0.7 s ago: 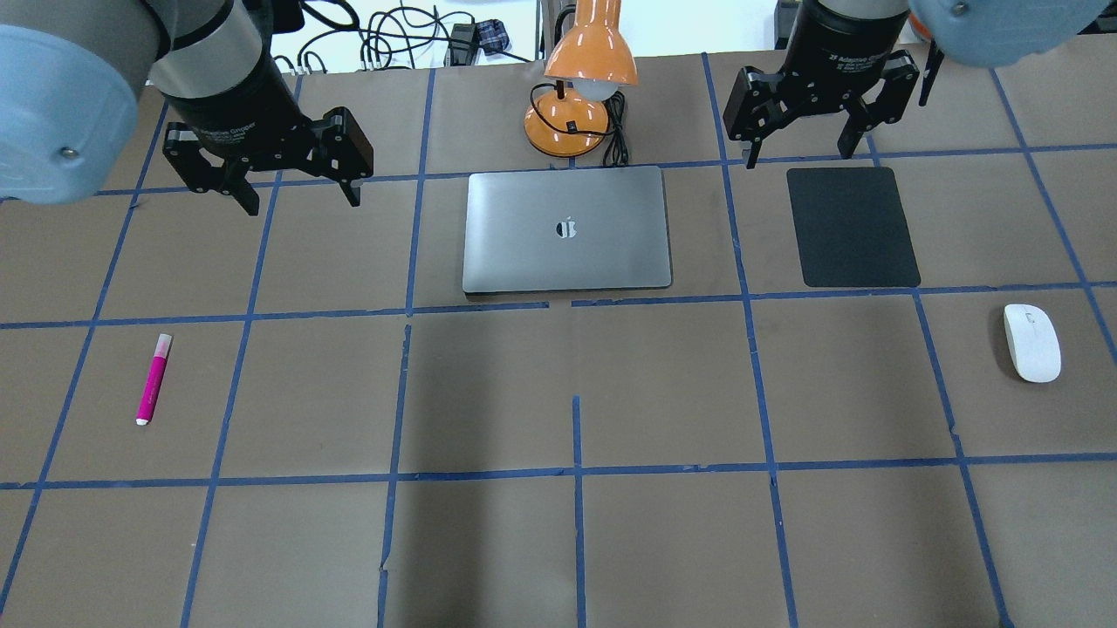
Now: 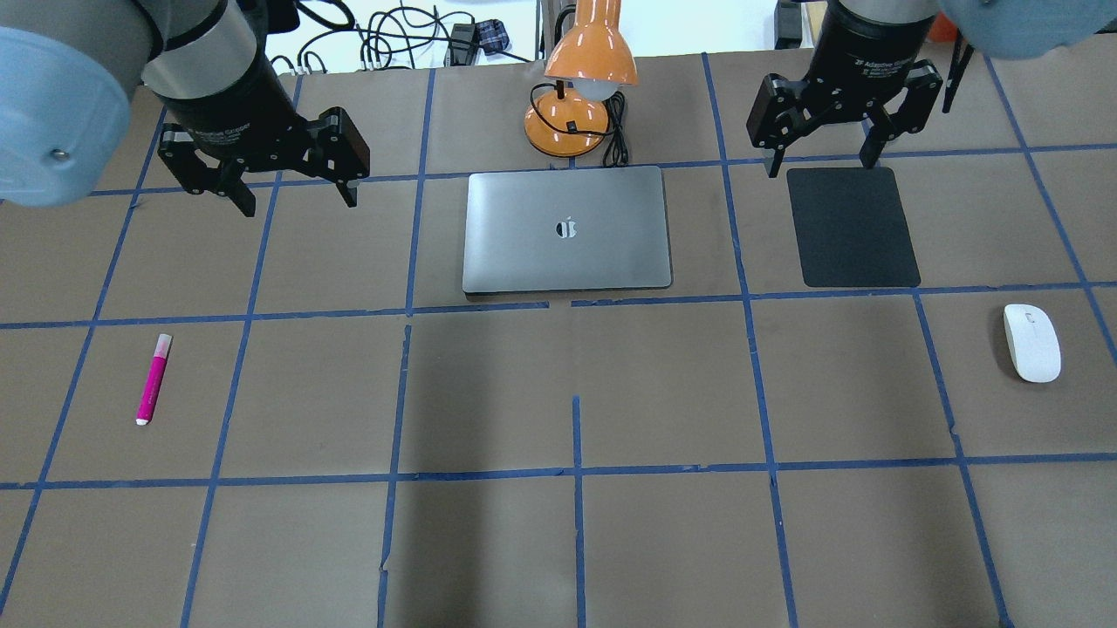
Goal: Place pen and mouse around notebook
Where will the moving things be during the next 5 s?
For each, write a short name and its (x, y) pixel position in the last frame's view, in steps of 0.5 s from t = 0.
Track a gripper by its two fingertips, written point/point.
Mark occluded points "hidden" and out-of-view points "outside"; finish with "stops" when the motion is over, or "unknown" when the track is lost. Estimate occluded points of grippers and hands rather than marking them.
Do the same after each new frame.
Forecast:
pink pen: (154, 379) (154, 379) (154, 379) (154, 379) (154, 379) (154, 379) (155, 379) (174, 359) (234, 326) (353, 308) (492, 326)
white computer mouse: (1031, 342) (1031, 342) (1031, 342) (1031, 342) (1031, 342) (1025, 318) (1011, 267) (912, 213) (880, 209) (867, 217) (856, 222)
robot's left gripper: (257, 209)/(350, 200) (190, 227)/(277, 218) (120, 297)/(191, 296) (122, 354)/(184, 354) (138, 368)/(194, 367) (145, 370)/(185, 369) (156, 367)/(169, 367) (164, 353)/(176, 351) (245, 307)/(257, 301) (375, 298)/(383, 289) (481, 328)/(485, 317)
robot's right gripper: (777, 173)/(864, 166) (912, 235)/(990, 236) (1007, 316)/(1083, 321) (1009, 337)/(1078, 339) (1004, 344)/(1070, 346) (1011, 348)/(1055, 349) (994, 283)/(1040, 280) (880, 218)/(923, 214) (850, 222)/(889, 218) (843, 231)/(883, 228) (834, 228)/(874, 228)

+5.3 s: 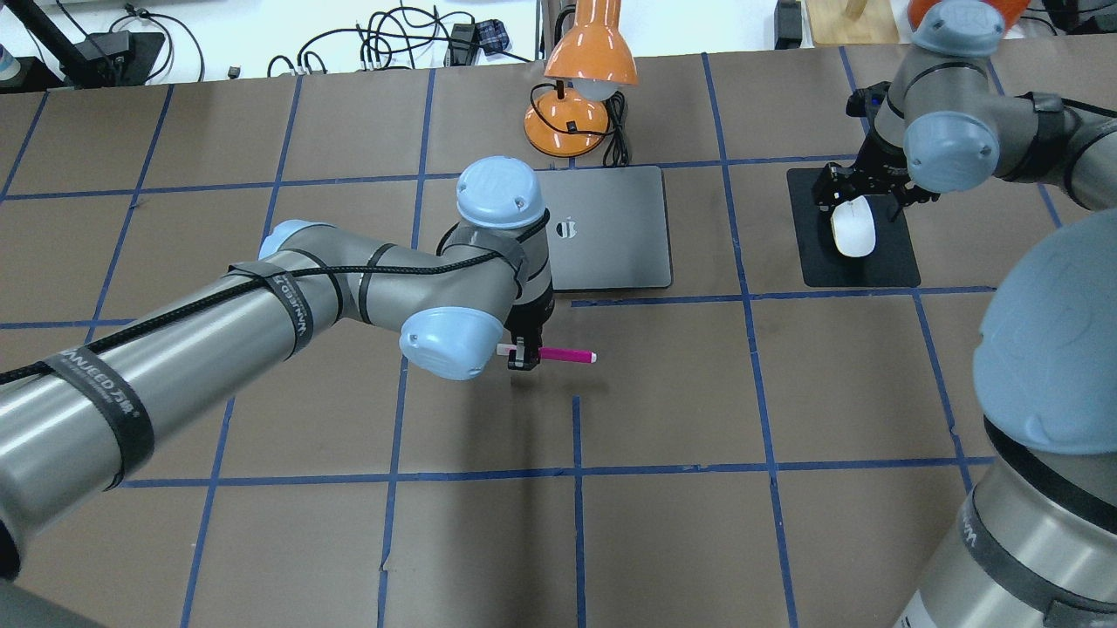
pink pen: (546, 354) (559, 359) (572, 364) stops
robot's left gripper: (530, 358)/(532, 347) (560, 362)/(562, 351) (547, 369)/(561, 324) (454, 297)/(522, 269) (307, 219)/(393, 206) (275, 218)/(364, 206) (266, 220)/(356, 207) (254, 231)/(347, 217) (249, 243)/(344, 230) stops
robot's right gripper: (826, 218)/(886, 217) (822, 187)/(890, 182) (772, 173)/(856, 166) (777, 157)/(876, 149) (769, 157)/(865, 148) (763, 157)/(859, 149) stops

